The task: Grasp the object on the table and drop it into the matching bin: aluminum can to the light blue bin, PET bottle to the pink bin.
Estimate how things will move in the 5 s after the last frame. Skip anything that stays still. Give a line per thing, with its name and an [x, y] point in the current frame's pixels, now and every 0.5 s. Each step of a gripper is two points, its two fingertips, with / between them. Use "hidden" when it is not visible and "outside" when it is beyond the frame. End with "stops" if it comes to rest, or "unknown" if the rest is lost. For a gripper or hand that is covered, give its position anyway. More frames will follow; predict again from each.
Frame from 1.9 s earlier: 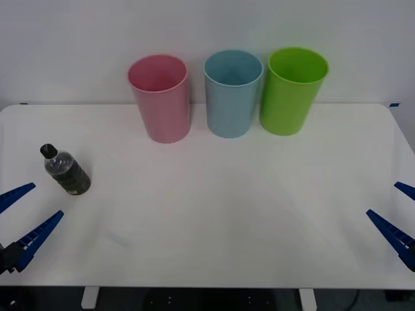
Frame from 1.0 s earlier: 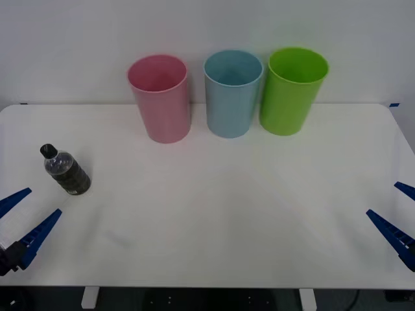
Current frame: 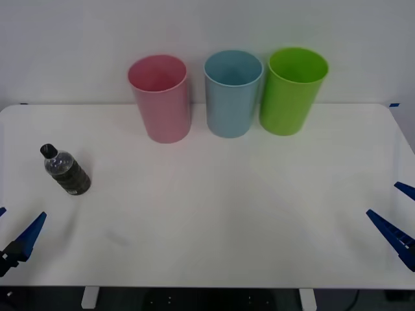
PET bottle with black cap: [67, 171] [67, 171] [67, 171] [67, 171] [67, 171] [67, 171] [67, 171] [65, 164] [62, 149] [61, 126] [63, 87]
robot's left gripper: [41, 214]/[3, 210] [50, 205]/[13, 202] [63, 193]/[27, 190] [78, 180]/[44, 176] [85, 170]/[52, 166] [87, 167]/[55, 163] [75, 165]/[66, 163] [73, 159]/[66, 158] [69, 142]/[62, 141] [70, 116]/[63, 115] [73, 77]/[66, 77]

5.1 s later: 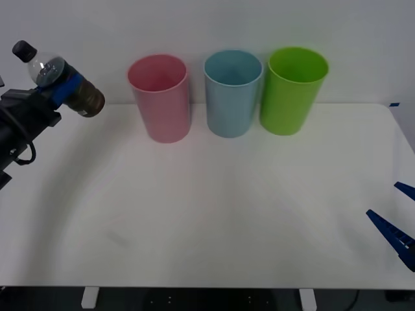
PET bottle with black cap: [63, 82] [87, 48] [107, 40] [127, 35] [146, 35] [157, 66] [164, 86] [169, 97] hidden hidden hidden
robot's left gripper: [74, 71]/[67, 71] [99, 37]/[93, 37] [135, 24]/[128, 24] [152, 23]/[145, 22] [154, 22]/[145, 21] [167, 23]/[135, 18] [157, 24]/[128, 24] [130, 35]/[104, 36] [99, 56]/[73, 54] [70, 83]/[42, 77] [54, 115]/[25, 103]

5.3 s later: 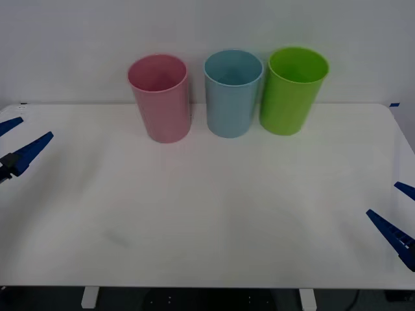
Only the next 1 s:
robot's left gripper: [48, 132]/[20, 119] [36, 169]/[8, 151] [37, 193]/[9, 171]

